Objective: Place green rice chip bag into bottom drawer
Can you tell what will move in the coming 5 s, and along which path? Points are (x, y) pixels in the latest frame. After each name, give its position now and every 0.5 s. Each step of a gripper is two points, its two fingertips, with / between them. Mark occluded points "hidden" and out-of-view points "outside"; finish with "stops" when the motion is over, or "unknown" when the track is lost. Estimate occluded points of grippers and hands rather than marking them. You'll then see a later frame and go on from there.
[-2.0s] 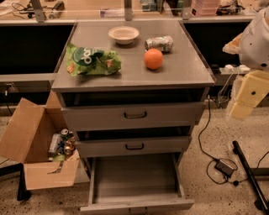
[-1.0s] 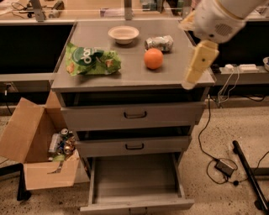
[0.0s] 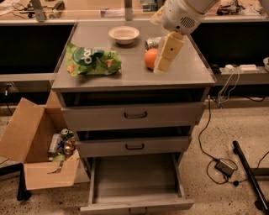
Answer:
green rice chip bag: (93, 60) (93, 60) (93, 60) (93, 60) (95, 61) (97, 62) (99, 63) (99, 64) (98, 68) (104, 74) (117, 97)
robot gripper: (158, 73)/(150, 21) (138, 76)/(134, 27) (123, 77)/(122, 32) (112, 78)/(112, 36) (108, 75)/(109, 43) (107, 72)/(108, 51) (107, 68)/(108, 60) (108, 70)/(108, 61) (107, 74)/(108, 65) (112, 82)/(113, 73) (124, 105)/(125, 96)

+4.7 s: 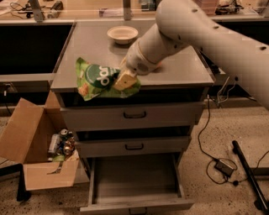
green rice chip bag: (108, 80) (121, 106) (130, 126) (135, 143) (139, 157) (141, 169) (143, 181) (143, 181) (143, 180) (143, 182) (143, 184)
robot gripper: (115, 88)/(116, 79) (128, 114)/(129, 105) (135, 133)/(136, 125) (140, 149)/(141, 141) (143, 163)/(144, 156) (144, 176)/(145, 169) (146, 188)/(147, 182) (146, 188)/(147, 182) (145, 186)/(146, 181) (145, 188)/(146, 183) (144, 190)/(145, 185)

